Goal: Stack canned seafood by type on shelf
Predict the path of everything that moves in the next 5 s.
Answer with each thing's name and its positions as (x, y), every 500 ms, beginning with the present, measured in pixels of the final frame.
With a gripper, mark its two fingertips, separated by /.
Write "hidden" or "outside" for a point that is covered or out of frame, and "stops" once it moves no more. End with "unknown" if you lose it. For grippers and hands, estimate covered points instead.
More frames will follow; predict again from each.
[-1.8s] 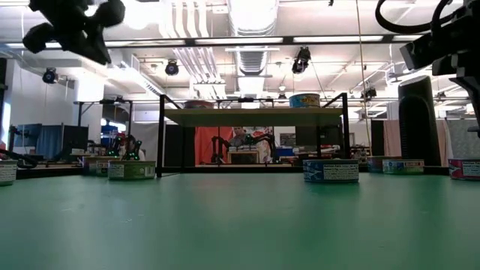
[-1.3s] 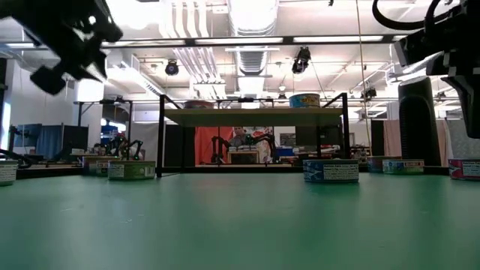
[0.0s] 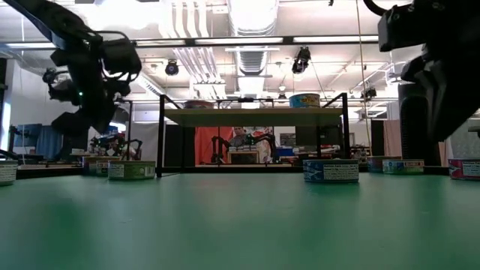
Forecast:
blue and pink salmon can: (101, 166) (102, 166) (102, 166) (90, 166) (82, 168) (68, 169) (55, 170) (55, 170) (55, 170) (59, 170) (125, 172)
robot's left gripper: (102, 133)/(104, 132) (95, 147)/(97, 146) (109, 160)/(111, 160) (74, 164)/(77, 164) (66, 161)/(70, 161) (65, 150)/(68, 149) (81, 112)/(80, 114) (6, 118)/(6, 119) (2, 146)/(2, 146) (33, 168)/(33, 168) (154, 177)/(154, 177)
robot's right gripper: (429, 158)/(429, 158) (400, 152)/(400, 152) (400, 152)/(400, 152) (394, 143)/(394, 143) (417, 79)/(417, 79) (463, 56)/(463, 56) (436, 32)/(436, 32) (437, 38)/(437, 38) stops

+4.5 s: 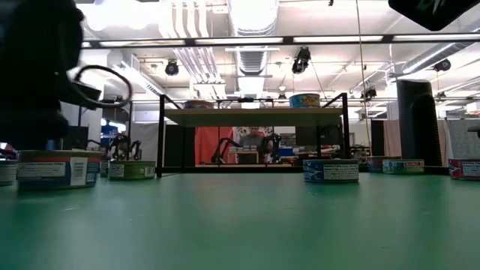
blue and pink salmon can: (59, 170) (125, 172) (133, 173) (141, 174) (147, 174) (151, 174) (160, 174) (101, 187) (99, 187) (67, 186) (67, 185)
robot's left gripper: (37, 170)/(37, 170) (160, 179)/(160, 179) (175, 125)/(175, 125) (18, 73)/(18, 73) outside outside (106, 170)/(106, 170) (89, 105)/(89, 105) outside outside outside
robot's right gripper: (435, 39)/(435, 39) (435, 40)/(435, 40) (428, 99)/(428, 99) (415, 197)/(415, 197) (276, 150)/(276, 150) (148, 156)/(148, 156) (168, 164)/(169, 164) (178, 73)/(178, 73) (265, 122)/(265, 122) (191, 145)/(191, 145) (208, 169)/(208, 169)

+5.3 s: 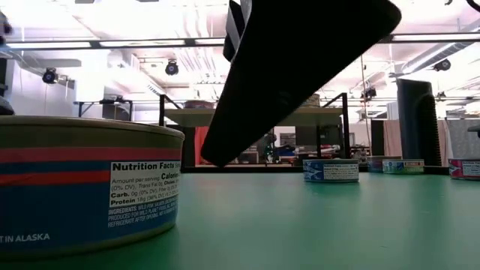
blue and pink salmon can: (67, 185) (63, 185) (55, 185) (60, 186) (73, 185) (80, 183) (96, 182) (106, 181) (109, 181) (117, 181) (167, 179)
robot's left gripper: outside outside (60, 206)/outside (74, 198)/outside (67, 195)/outside (61, 211)/outside (88, 192)/(18, 219) (87, 202)/(31, 224) (82, 198)/(30, 216) (78, 222)/(13, 261) (97, 199)/outside
robot's right gripper: (200, 180)/(200, 180) (186, 175)/(188, 175) (105, 123)/(124, 132) (118, 146)/(134, 149) (140, 171)/(149, 166) (139, 164)/(153, 156) (136, 169)/(150, 153) (130, 189)/(150, 163) (130, 193)/(150, 166) (129, 193)/(151, 167) (140, 202)/(148, 166)

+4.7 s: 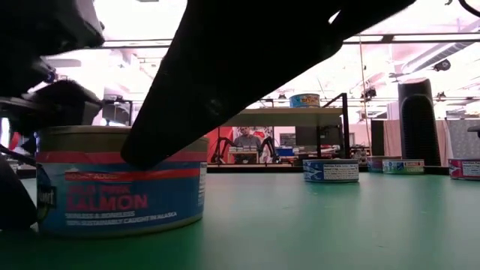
blue and pink salmon can: (121, 181) (198, 177) (181, 174) (188, 173) (198, 173) (200, 175) (183, 176) (179, 178) (181, 178) (223, 177) (222, 177)
robot's left gripper: (91, 213)/(4, 261) (123, 193)/outside (157, 215)/outside (139, 185)/(97, 233) (150, 172)/(134, 216) (134, 173)/(116, 212) (128, 183)/(101, 228) (152, 181)/(122, 226) (156, 180)/(130, 224) (151, 204)/(125, 246) (176, 188)/(182, 224)
robot's right gripper: (131, 194)/(151, 168) (140, 200)/(150, 163) (134, 191)/(147, 158) (231, 151)/(214, 134) (169, 173)/(179, 160) (253, 175)/(237, 153) (194, 173)/(200, 159) (194, 198)/(198, 182) (198, 171)/(194, 161) (260, 186)/(235, 167) (253, 192)/(235, 173)

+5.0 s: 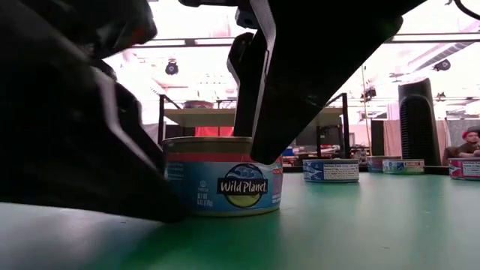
blue and pink salmon can: (222, 177) (240, 177) (273, 176) (268, 176) (241, 174) (238, 176) (250, 175) (178, 30) (169, 43) (182, 70) (196, 89)
robot's left gripper: (176, 188)/(182, 224) (208, 181)/(225, 212) (193, 178)/(204, 217) (192, 186)/(180, 230) (210, 177)/(207, 215) (228, 171)/(237, 198) (230, 169)/(242, 195) (172, 44)/(177, 42) (158, 49)/(181, 50) (172, 74)/(195, 73) (189, 96)/(212, 94)
robot's right gripper: (253, 192)/(235, 173) (259, 183)/(240, 173) (313, 118)/(266, 131) (369, 148)/(323, 133) (307, 209)/(280, 172) (266, 211)/(245, 177) (286, 201)/(260, 171) (286, 89)/(272, 78) (228, 113)/(220, 96) (205, 70)/(203, 67) (229, 66)/(221, 62)

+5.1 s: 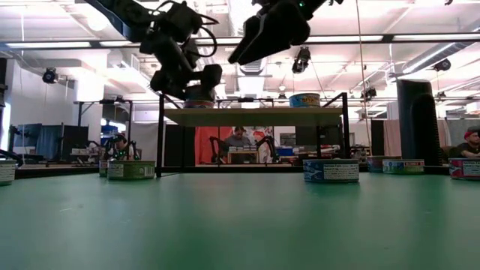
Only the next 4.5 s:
robot's left gripper: (189, 99)/(212, 98) (184, 102)/(209, 101) (182, 103)/(206, 103) (181, 104)/(204, 104) (174, 92)/(195, 94) (166, 25)/(184, 25) outside (180, 63)/(188, 56) outside outside
robot's right gripper: (237, 70)/(229, 67) (253, 90)/(245, 91) (253, 90)/(245, 91) (253, 90)/(245, 92) (252, 74)/(245, 77) (233, 48)/(235, 51) (243, 8)/(227, 34) (375, 155)/(329, 155) (340, 124)/(332, 101) (350, 131)/(351, 125)

